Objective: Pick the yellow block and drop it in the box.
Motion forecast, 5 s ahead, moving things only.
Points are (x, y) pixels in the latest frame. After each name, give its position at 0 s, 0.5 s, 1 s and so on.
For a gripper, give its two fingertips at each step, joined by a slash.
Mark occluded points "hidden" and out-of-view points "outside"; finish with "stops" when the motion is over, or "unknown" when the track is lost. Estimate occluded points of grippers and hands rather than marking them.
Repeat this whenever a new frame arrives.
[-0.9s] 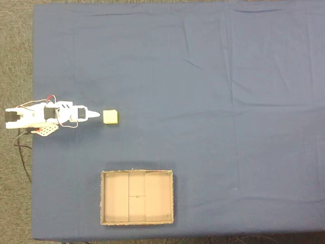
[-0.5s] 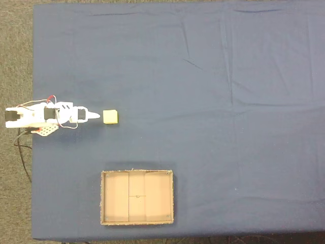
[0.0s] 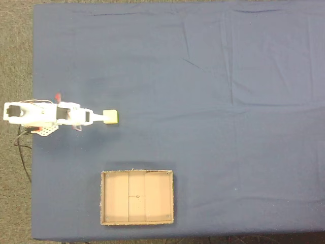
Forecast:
yellow block: (110, 117) (110, 117) (110, 116) (111, 141) (122, 174) (129, 194) (130, 195) stops
gripper: (94, 120)/(77, 122) (108, 120)/(91, 123) (108, 117)/(98, 120) (118, 143)/(113, 143) (126, 195)/(118, 191) (124, 192)/(109, 185) (102, 153)/(100, 152) (101, 123)/(101, 123) (100, 116)/(100, 116) stops

